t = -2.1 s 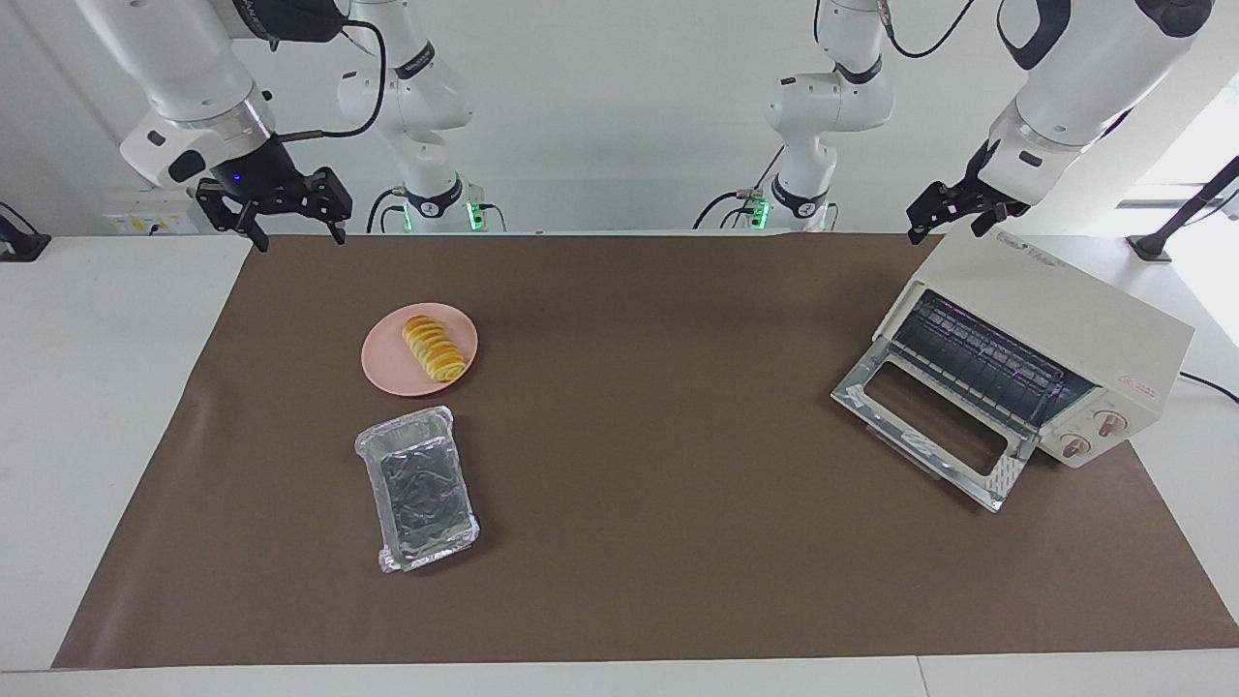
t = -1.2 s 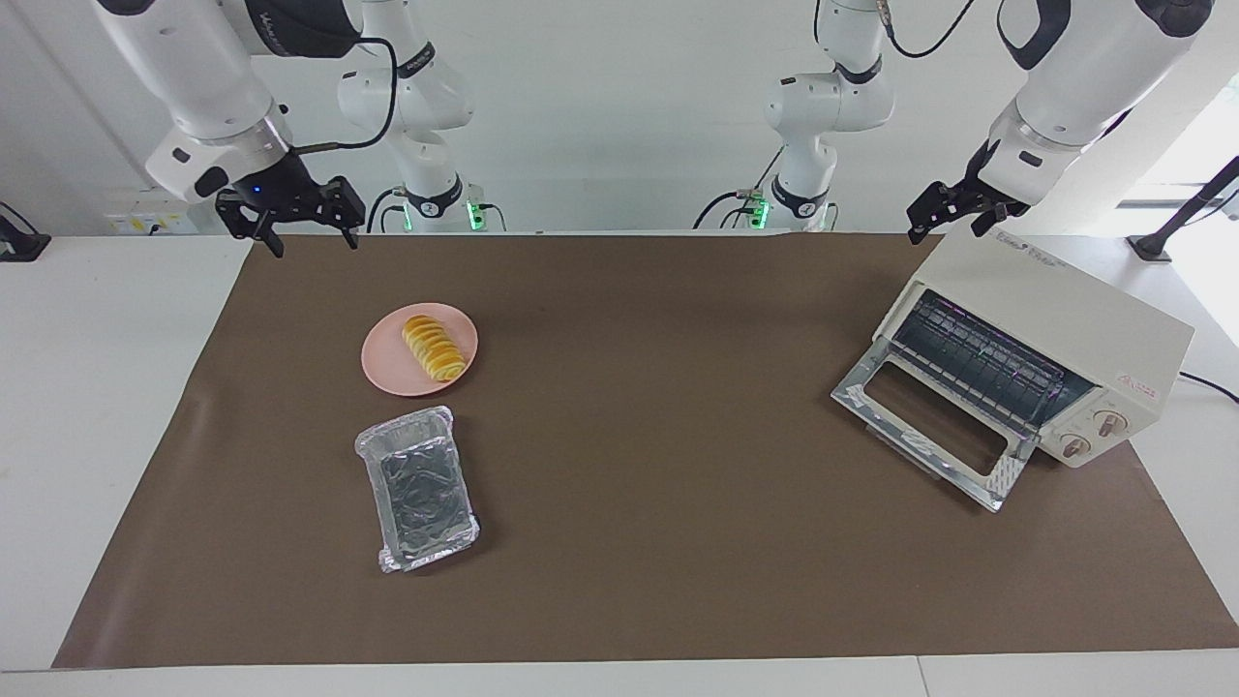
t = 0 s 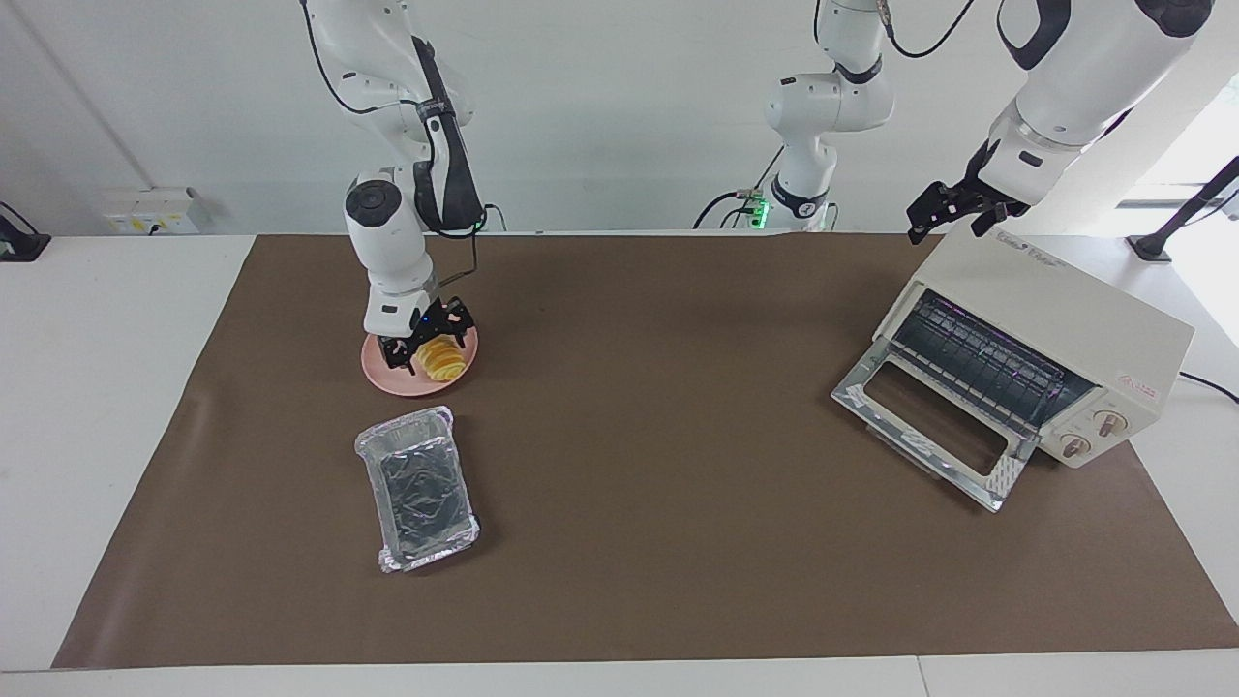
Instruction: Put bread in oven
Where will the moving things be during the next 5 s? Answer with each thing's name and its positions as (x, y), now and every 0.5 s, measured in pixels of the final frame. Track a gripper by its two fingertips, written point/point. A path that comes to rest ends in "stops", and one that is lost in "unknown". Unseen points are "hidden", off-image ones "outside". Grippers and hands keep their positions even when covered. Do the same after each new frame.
yellow bread roll: (434, 347) (434, 350) (426, 350) (400, 379) (401, 463) (416, 482) (430, 498) (430, 498) (429, 497) (423, 492) (461, 445)
aluminium foil tray: (416, 488) (416, 488) (416, 488) (416, 488) (416, 488) (416, 488) (416, 488) (416, 488) (416, 487) (414, 481) (454, 432)
robot's right gripper: (413, 371)/(458, 347) (424, 372)/(453, 356) (424, 358)/(432, 353) (396, 392)/(406, 387) (413, 501)/(423, 496) (426, 525)/(438, 520) (383, 505)/(440, 485) (330, 530)/(394, 505) (356, 535)/(402, 516) (379, 520)/(380, 520) (428, 449)/(429, 448)

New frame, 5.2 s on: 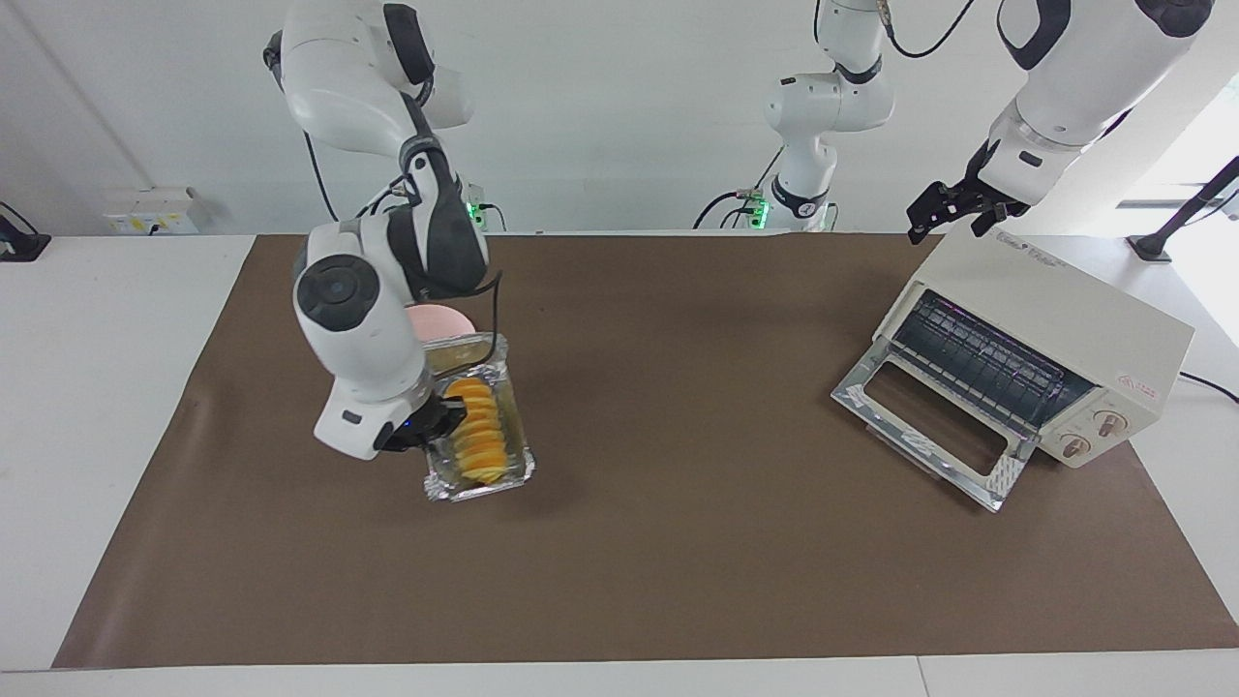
yellow bread roll: (474, 430) (670, 382) (672, 391) (672, 391) (672, 391) (672, 391) (672, 391) (672, 391) (672, 391) (672, 391) (698, 397)
aluminium foil tray: (467, 416) (669, 368) (668, 378) (668, 378) (668, 378) (668, 378) (668, 378) (668, 378) (668, 378) (668, 378) (693, 384)
robot's left gripper: (919, 238)/(977, 230) (919, 238)/(977, 230) (919, 238)/(977, 230) (919, 238)/(977, 230) (919, 238)/(977, 230) (918, 239)/(977, 230) (805, 252)/(868, 250) (669, 330)/(728, 328) (637, 377)/(691, 371) (601, 389)/(650, 383) (624, 390)/(637, 388)
robot's right gripper: (499, 420)/(500, 420) (633, 393)/(634, 393) (633, 402)/(637, 401) (561, 387)/(610, 385) (375, 357)/(442, 347) (280, 267)/(352, 258) (249, 254)/(319, 246) (242, 239)/(314, 230) stops

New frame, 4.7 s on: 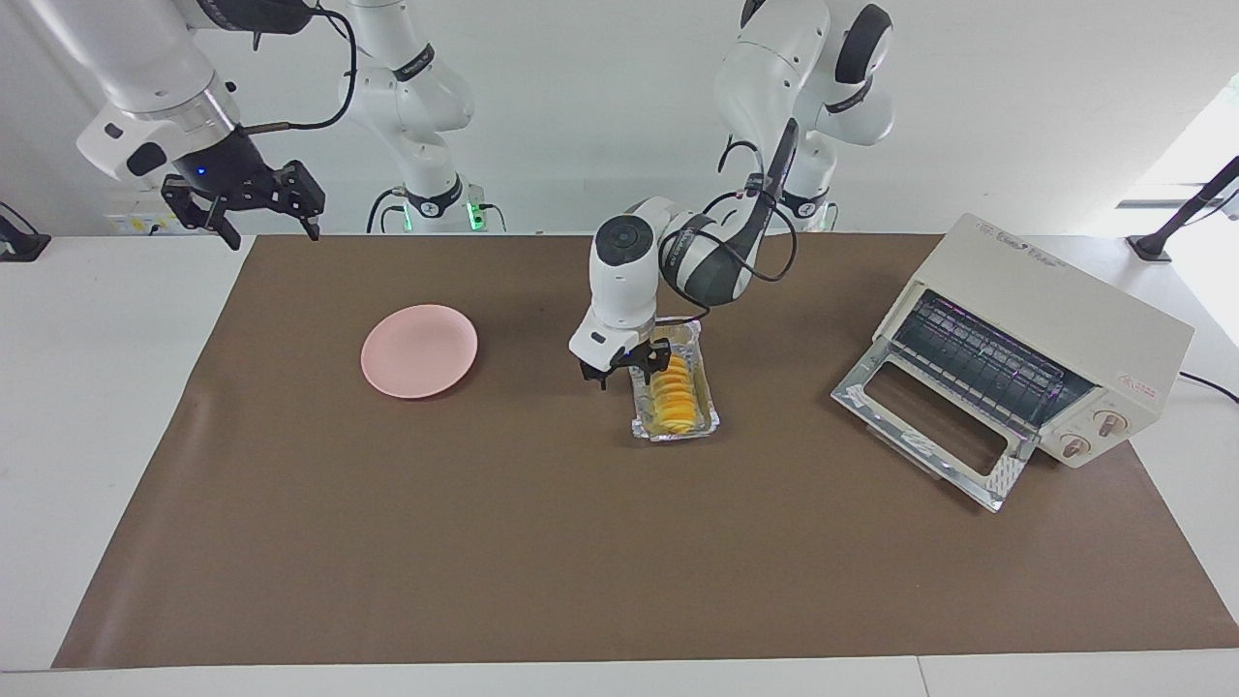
yellow bread roll: (672, 391) (713, 400) (755, 409) (876, 407) (946, 403) (962, 398) (972, 392) (971, 383) (975, 370) (983, 358) (983, 356)
aluminium foil tray: (668, 378) (707, 387) (746, 397) (869, 397) (942, 399) (957, 394) (971, 386) (969, 379) (973, 368) (983, 358) (982, 356)
robot's left gripper: (606, 391)/(647, 385) (634, 390)/(635, 390) (719, 416)/(720, 416) (846, 423)/(847, 423) (933, 423)/(934, 422) (956, 424)/(957, 423) (964, 415)/(964, 414) (948, 400)/(949, 399) (955, 391)/(956, 391) (959, 372)/(960, 372) (953, 370)/(954, 370)

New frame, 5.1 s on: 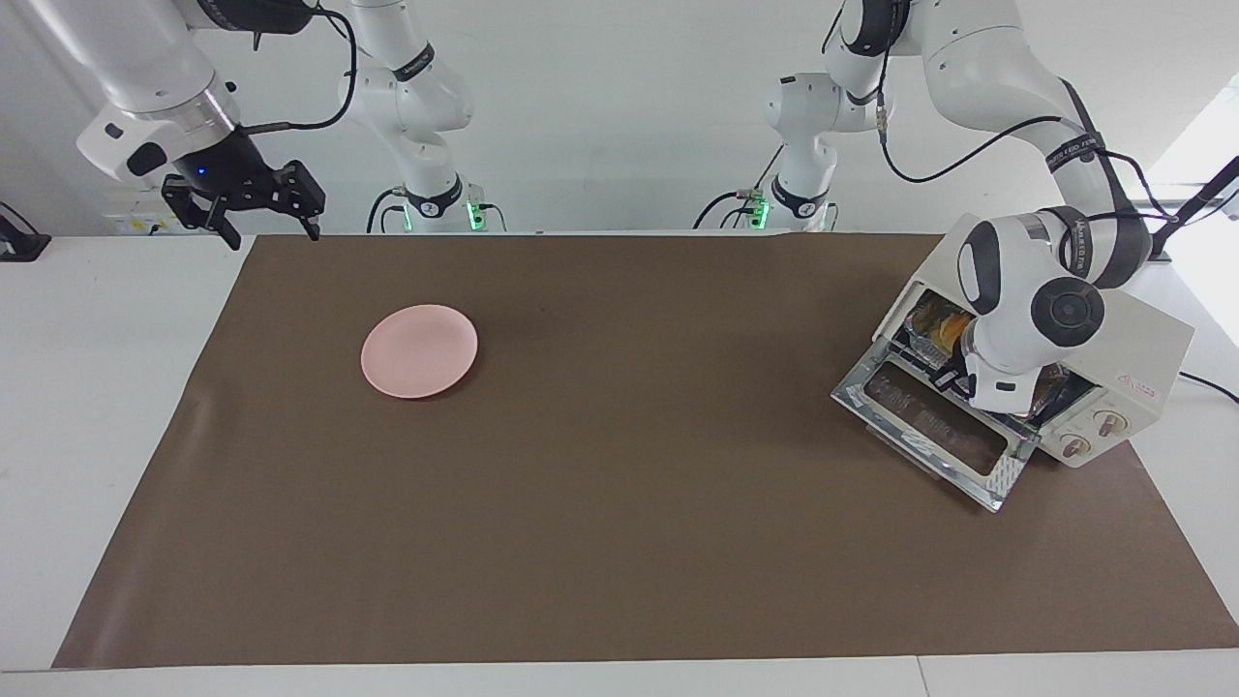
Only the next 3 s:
robot's left gripper: (954, 371)/(954, 370) (947, 379)/(966, 365) (938, 387)/(984, 355) (926, 381)/(976, 351) (960, 311)/(1022, 297) (955, 262)/(1017, 256) (950, 265)/(1013, 260)

